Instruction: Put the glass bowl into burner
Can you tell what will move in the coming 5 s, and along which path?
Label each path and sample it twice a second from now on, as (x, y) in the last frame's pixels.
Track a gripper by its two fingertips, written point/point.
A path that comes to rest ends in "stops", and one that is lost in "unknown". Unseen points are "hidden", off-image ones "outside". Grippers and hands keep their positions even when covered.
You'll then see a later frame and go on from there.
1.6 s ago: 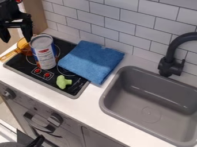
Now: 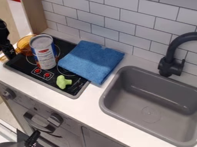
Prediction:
orange transparent bowl with handle: (24, 47) (24, 47) (24, 47) (25, 45) (28, 42) (33, 36) (39, 30) (41, 26) (45, 23) (44, 25) (43, 28)
black robot gripper: (0, 53)/(12, 59) (1, 56)/(17, 66) (4, 59)/(15, 67) (9, 60)/(15, 65) (11, 58)/(17, 62) (17, 52)/(22, 56) (22, 47)/(27, 50) (24, 43)/(29, 46) (30, 40)/(34, 42) (28, 42)/(33, 45) (27, 45)/(32, 48)

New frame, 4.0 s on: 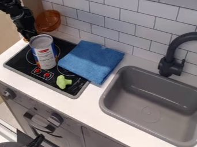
orange transparent bowl with handle: (45, 23) (44, 25) (43, 28) (42, 30) (48, 28) (50, 28) (51, 34) (50, 37) stops
black robot gripper: (30, 40)/(34, 42) (28, 42)/(33, 45) (27, 45)/(32, 48) (26, 48)/(31, 51) (30, 42)/(35, 45) (31, 42)/(36, 44) (31, 38)/(40, 41) (27, 37)/(40, 40) (18, 42)/(27, 45) (7, 48)/(11, 52) (0, 52)/(1, 56)

